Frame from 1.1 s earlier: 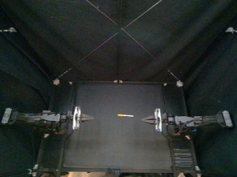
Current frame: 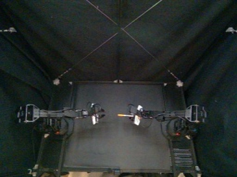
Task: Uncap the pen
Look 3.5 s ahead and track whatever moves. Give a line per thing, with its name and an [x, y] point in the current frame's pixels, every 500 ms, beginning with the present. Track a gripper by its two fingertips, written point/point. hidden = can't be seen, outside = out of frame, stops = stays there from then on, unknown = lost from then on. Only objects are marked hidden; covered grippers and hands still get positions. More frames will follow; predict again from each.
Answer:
white pen: [126, 116] [126, 116] [125, 115] [122, 115] [119, 114] stops
orange pen cap: [121, 115] [121, 115] [119, 115] [116, 114] [113, 113] [112, 114] [112, 114] [109, 115]
robot's left gripper: [106, 111]/[106, 116] [110, 109]/[110, 118] [111, 109]/[112, 117] [111, 108]/[112, 116] [112, 108]/[112, 117] [113, 110]/[114, 118] [114, 112]/[114, 117] [110, 113]/[111, 117]
robot's right gripper: [131, 121]/[133, 115] [132, 120]/[134, 114] [134, 120]/[135, 117] [128, 117]/[129, 114] [127, 120]/[127, 117] stops

